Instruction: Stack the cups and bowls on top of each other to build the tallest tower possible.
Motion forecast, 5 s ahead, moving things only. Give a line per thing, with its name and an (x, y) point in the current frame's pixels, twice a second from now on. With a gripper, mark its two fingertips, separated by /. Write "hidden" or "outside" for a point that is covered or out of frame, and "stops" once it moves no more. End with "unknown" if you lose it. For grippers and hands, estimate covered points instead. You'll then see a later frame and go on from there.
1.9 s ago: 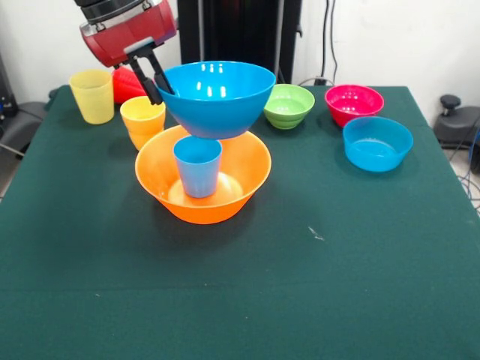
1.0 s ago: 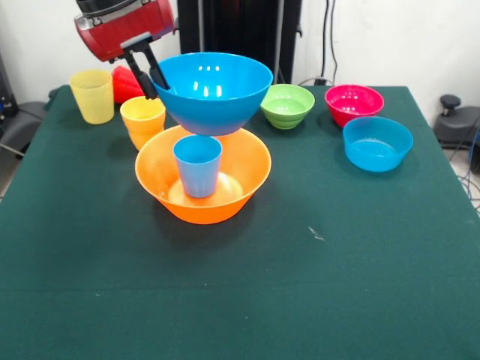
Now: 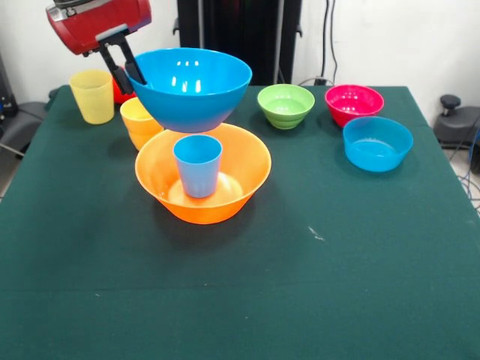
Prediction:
large blue bowl: (190, 90) (189, 91) (187, 92) (187, 93) (182, 96) (179, 102) (177, 108) (188, 109) (196, 109) (200, 111) (201, 111)
gripper: (140, 90)/(140, 90) (140, 90)/(140, 90) (139, 91)/(139, 91) (137, 92)/(137, 92) (135, 94)/(135, 94) (127, 103)/(127, 103) (126, 106)/(126, 106) (138, 108)/(138, 108) (152, 112)/(152, 112) stops

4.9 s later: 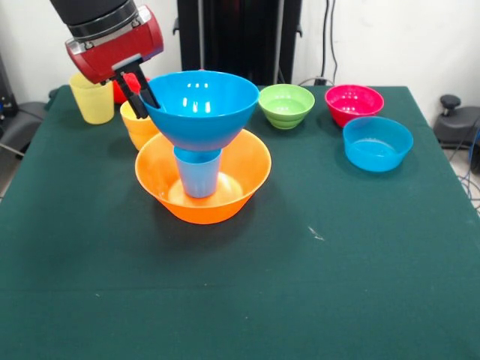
large blue bowl: (200, 111) (204, 109) (204, 109) (200, 108) (196, 107) (196, 107) (198, 108) (200, 109) (208, 110) (211, 112) (207, 115)
gripper: (155, 113)/(155, 113) (158, 112)/(158, 112) (159, 112)/(159, 112) (156, 110)/(156, 110) (150, 109)/(150, 109) (150, 109)/(150, 109) (152, 110)/(152, 110) (154, 111)/(154, 111) (165, 113)/(165, 113) (169, 115)/(169, 115) (162, 117)/(162, 117)

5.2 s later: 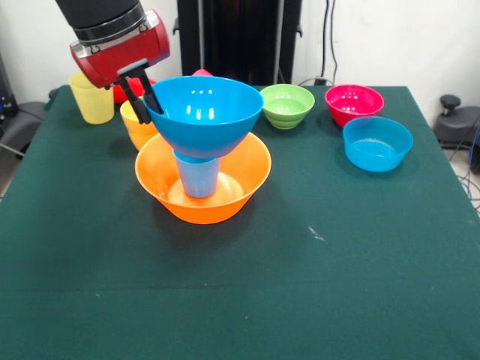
large blue bowl: (204, 117) (195, 121) (191, 124) (195, 124) (203, 122) (210, 117) (215, 112) (215, 110) (214, 111) (212, 115) (210, 123)
gripper: (158, 119)/(158, 119) (145, 122)/(145, 122) (140, 124)/(140, 124) (147, 125)/(147, 125) (153, 124)/(153, 124) (162, 120)/(162, 120) (167, 116)/(167, 116) (167, 114)/(167, 114) (167, 115)/(167, 115) (166, 120)/(166, 120) (161, 129)/(161, 129)

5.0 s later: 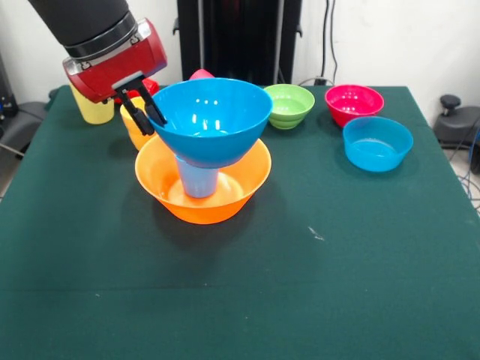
large blue bowl: (210, 123) (201, 124) (194, 126) (188, 127) (183, 127) (171, 124) (156, 117) (163, 108) (172, 102) (178, 100) (182, 99)
gripper: (161, 129)/(161, 129) (152, 130)/(152, 130) (143, 132)/(143, 132) (141, 133)/(141, 133) (136, 134)/(136, 134) (121, 129)/(121, 129) (103, 118)/(103, 118) (112, 109)/(112, 109) (126, 105)/(126, 105) (134, 105)/(134, 105) (136, 104)/(136, 104)

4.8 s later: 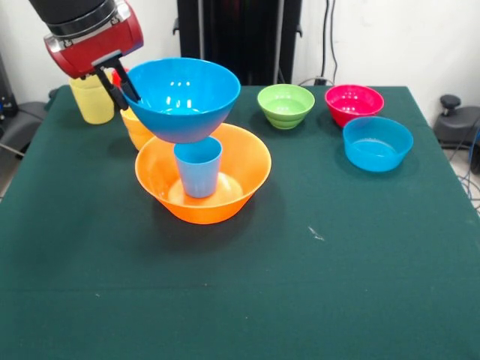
large blue bowl: (181, 100) (183, 98) (187, 99) (195, 99) (196, 104) (196, 106) (196, 106) (196, 106) (196, 106) (195, 112) (194, 118)
gripper: (135, 105)/(135, 105) (136, 104)/(136, 104) (140, 104)/(140, 104) (150, 104)/(150, 104) (151, 108)/(151, 108) (150, 110)/(150, 110) (150, 110)/(150, 110) (150, 110)/(150, 110) (150, 110)/(150, 110) (149, 113)/(149, 113) (148, 121)/(148, 121)

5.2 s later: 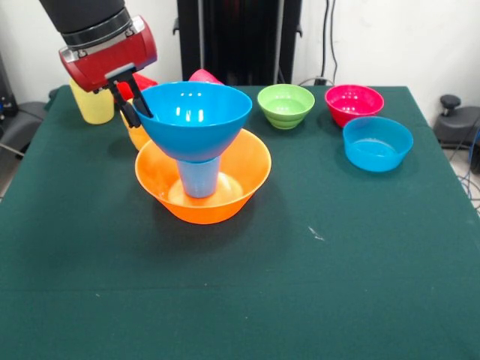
large blue bowl: (193, 121) (190, 122) (189, 123) (188, 124) (186, 124) (183, 125) (181, 125) (186, 123) (194, 117) (199, 114) (200, 113)
gripper: (147, 122)/(147, 122) (145, 123)/(145, 123) (144, 124)/(144, 124) (143, 125)/(143, 125) (141, 126)/(141, 126) (139, 126)/(139, 126) (137, 127)/(137, 127) (142, 125)/(142, 125) (153, 119)/(153, 119) (160, 117)/(160, 117) (160, 117)/(160, 117)

